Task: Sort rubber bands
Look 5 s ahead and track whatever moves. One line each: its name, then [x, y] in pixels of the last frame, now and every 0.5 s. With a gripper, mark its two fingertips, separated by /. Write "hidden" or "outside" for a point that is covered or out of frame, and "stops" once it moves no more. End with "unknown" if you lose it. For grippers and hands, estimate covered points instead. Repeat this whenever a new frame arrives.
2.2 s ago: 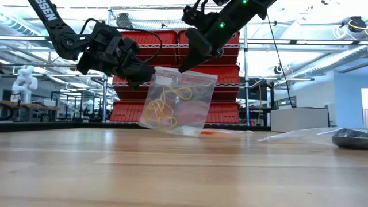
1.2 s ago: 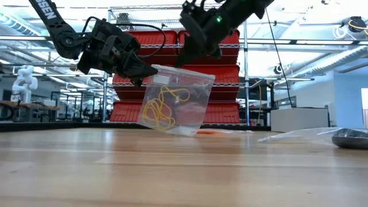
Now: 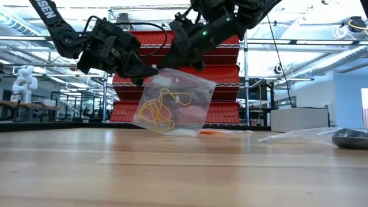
clear bag of yellow rubber bands: [175, 102] [173, 103] [170, 105] [165, 108] [153, 116] [139, 127] [130, 133] [128, 132] [111, 132] [106, 132] [102, 133]
clear bag of orange rubber bands: [217, 132] [217, 132] [217, 132] [217, 132] [217, 132] [217, 132] [217, 132] [217, 132] [207, 132] [196, 135] [191, 135]
robot's left gripper: [158, 73]/[158, 73] [158, 75]/[158, 75] [158, 75]/[158, 75] [157, 78]/[157, 78] [140, 105]/[140, 105] [124, 99]/[124, 98] [130, 109]/[129, 108] [122, 133]/[122, 133] [105, 126]/[105, 126] [106, 131]/[106, 131] [98, 136]/[98, 136]
robot's right gripper: [157, 66]/[160, 69] [163, 71]/[164, 72] [192, 83]/[192, 83] [210, 93]/[210, 93] [223, 95]/[225, 97] [219, 93]/[221, 95] [224, 104]/[226, 103] [211, 120]/[211, 120] [198, 135]/[198, 135] [191, 105]/[191, 105] [286, 110]/[286, 110]

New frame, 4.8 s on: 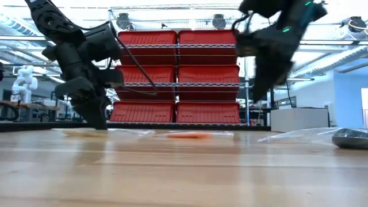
clear bag of orange rubber bands: [191, 135] [191, 135] [191, 135] [191, 135] [193, 135] [198, 136] [202, 136] stops
clear bag of black rubber bands: [331, 138] [330, 139] [309, 136] [308, 135] stops
robot's left gripper: [101, 138]/[101, 138] [97, 134]/[97, 134] [101, 134]/[101, 134] [108, 130]/[108, 130] [117, 127]/[117, 127] [123, 125]/[123, 125] [127, 122]/[127, 122] [127, 122]/[127, 122] [130, 119]/[130, 119] [135, 72]/[135, 71] [110, 48]/[110, 48]
robot's right gripper: [246, 102]/[246, 102] [298, 131]/[298, 131] [283, 142]/[283, 142] [288, 139]/[288, 139] [225, 105]/[225, 105] [210, 137]/[210, 137] [204, 108]/[204, 108] [290, 126]/[290, 126] [302, 137]/[302, 137] [271, 80]/[271, 80] [256, 47]/[256, 47]

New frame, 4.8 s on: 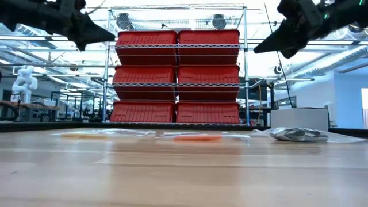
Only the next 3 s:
robot's left gripper: [117, 44]/[117, 44] [95, 47]/[95, 46] [101, 61]/[101, 61] [95, 69]/[95, 69] [101, 60]/[101, 60] stops
robot's right gripper: [254, 50]/[254, 50] [276, 43]/[276, 43] [277, 65]/[277, 65] [278, 66]/[278, 66] stops

